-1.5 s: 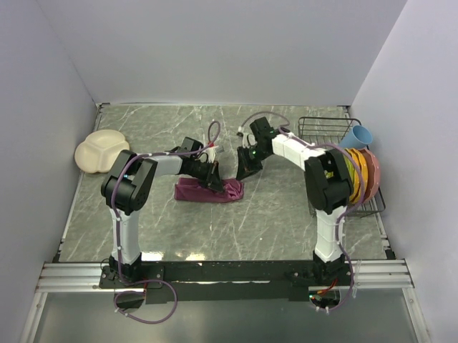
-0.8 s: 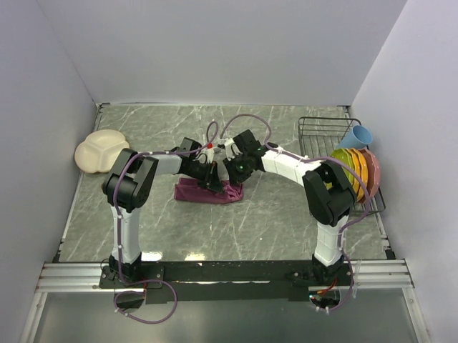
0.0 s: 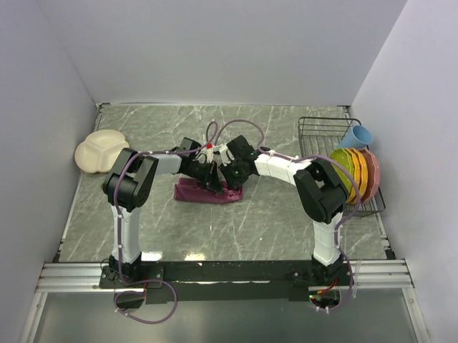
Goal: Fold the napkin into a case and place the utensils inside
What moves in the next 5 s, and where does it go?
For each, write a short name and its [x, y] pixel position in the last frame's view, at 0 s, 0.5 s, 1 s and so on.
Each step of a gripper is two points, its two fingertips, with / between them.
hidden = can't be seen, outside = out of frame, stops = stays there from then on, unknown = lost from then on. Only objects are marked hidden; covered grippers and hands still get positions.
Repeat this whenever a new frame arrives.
robot's left gripper: [224, 193]/[224, 193] [223, 193]/[223, 193] [223, 193]/[223, 193] [222, 192]/[222, 192] [225, 184]/[225, 184] [226, 185]/[226, 185] [216, 171]/[219, 170] [228, 190]/[229, 190] [229, 187]/[230, 187] stops

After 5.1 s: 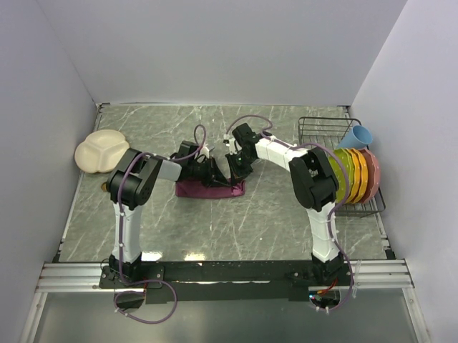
robot's left gripper: [230, 185]/[230, 185] [208, 180]/[213, 177] [201, 173]/[207, 176] [210, 178]/[214, 180] [211, 183]/[214, 184] [214, 184]/[214, 184] [214, 182]/[214, 182] [215, 183]/[215, 183] [218, 182]/[218, 182] [218, 181]/[218, 181] [197, 166]/[203, 166]

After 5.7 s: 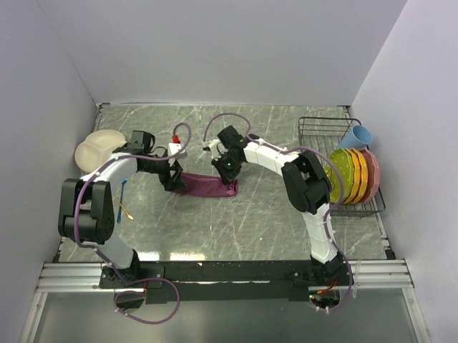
robot's left gripper: [182, 171]/[187, 186] [192, 167]/[193, 183] [196, 175]/[196, 183] [196, 178]/[196, 180] [196, 175]/[197, 183] [187, 153]/[190, 158] [190, 175]/[191, 175] [194, 186]/[195, 186] [196, 187]/[196, 187] [196, 187]/[197, 187] [198, 185]/[199, 184]
robot's right gripper: [224, 184]/[224, 184] [222, 184]/[222, 184] [221, 184]/[221, 184] [220, 186]/[221, 184] [220, 172]/[225, 170] [212, 178]/[215, 177] [212, 191]/[214, 191] [211, 189]/[214, 188] [225, 171]/[228, 172] [226, 182]/[228, 183] [217, 166]/[226, 161]

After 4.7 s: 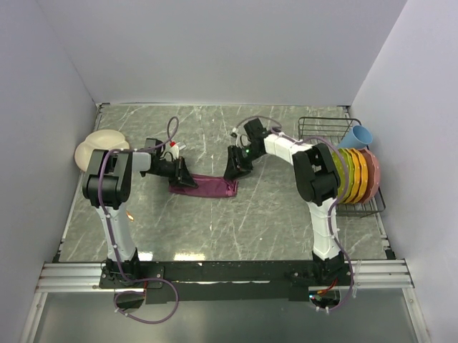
purple cloth napkin: [203, 186] [204, 185] [204, 184] [204, 184] [204, 184] [204, 184] [204, 184] [208, 181] [215, 173] [220, 166] [215, 168]
robot's left gripper: [197, 186]/[197, 186] [197, 183]/[199, 182] [181, 169]/[183, 170] [175, 174]/[177, 174] [172, 173]/[174, 173] [171, 174]/[173, 173] [170, 175]/[173, 175] [170, 175]/[173, 174] [165, 174]/[169, 173] [159, 175]/[163, 175] [155, 180]/[159, 179]
robot's right gripper: [224, 178]/[230, 179] [213, 168]/[222, 161] [212, 181]/[219, 173] [207, 181]/[214, 173] [208, 181]/[214, 174] [208, 182]/[214, 175] [212, 181]/[214, 178] [214, 181]/[214, 181] [223, 164]/[223, 164] [226, 163]/[226, 163] [220, 164]/[220, 164]

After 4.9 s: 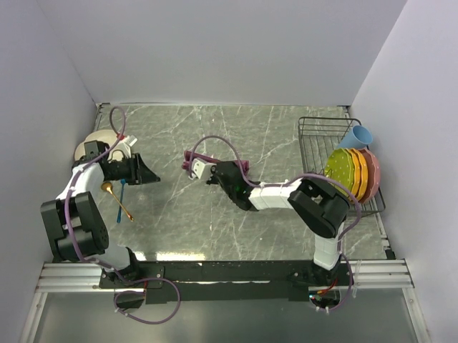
purple cloth napkin: [215, 165] [212, 179] [212, 184] [212, 190] [211, 196] [208, 202] stops
gold spoon: [117, 200] [117, 200] [117, 200] [117, 200] [117, 200] [117, 200] [117, 200] [117, 200] [118, 200] [117, 165] [166, 144]
robot's left gripper: [156, 179]/[160, 179] [152, 180]/[156, 181] [147, 179]/[152, 181] [175, 194]/[177, 193] [181, 190]/[183, 189] [161, 168]/[168, 167] [112, 183]/[118, 182] [108, 195]/[114, 193] [114, 193]/[114, 193] [114, 170]/[114, 170] [170, 130]/[170, 130]
robot's right gripper: [221, 162]/[221, 162] [218, 183]/[218, 183] [216, 206]/[219, 186] [234, 179]/[242, 164] [235, 205]/[241, 196] [218, 233]/[225, 221] [222, 204]/[234, 194] [224, 201]/[237, 190] [221, 188]/[234, 178] [221, 169]/[235, 160] [208, 143]/[217, 137]

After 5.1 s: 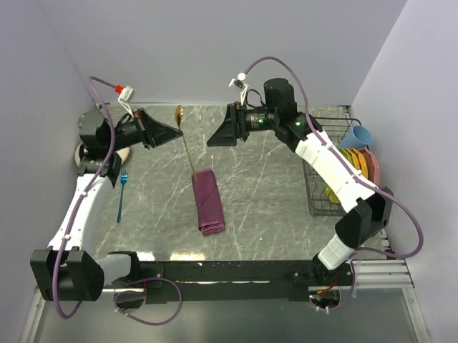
gold spoon: [185, 141] [195, 143] [202, 144] [205, 143] [206, 142] [209, 155] [208, 161] [206, 162] [205, 164] [205, 166] [206, 168]
robot's left gripper: [181, 132]/[181, 132] [196, 134]/[196, 134] [200, 133]/[200, 133] [202, 134]/[202, 134] [188, 119]/[191, 120] [156, 136]/[172, 133] [150, 147]/[166, 142] [147, 147]/[163, 142] [148, 150]/[163, 146] [147, 152]/[163, 147] [145, 153]/[160, 149]
robot's right gripper: [206, 143]/[213, 138] [201, 141]/[203, 137] [200, 143]/[200, 141] [199, 142]/[199, 141] [200, 140]/[200, 140] [204, 150]/[204, 150] [208, 156]/[208, 156] [205, 159]/[205, 159] [206, 165]/[206, 165] [206, 170]/[206, 170] [209, 179]/[209, 179]

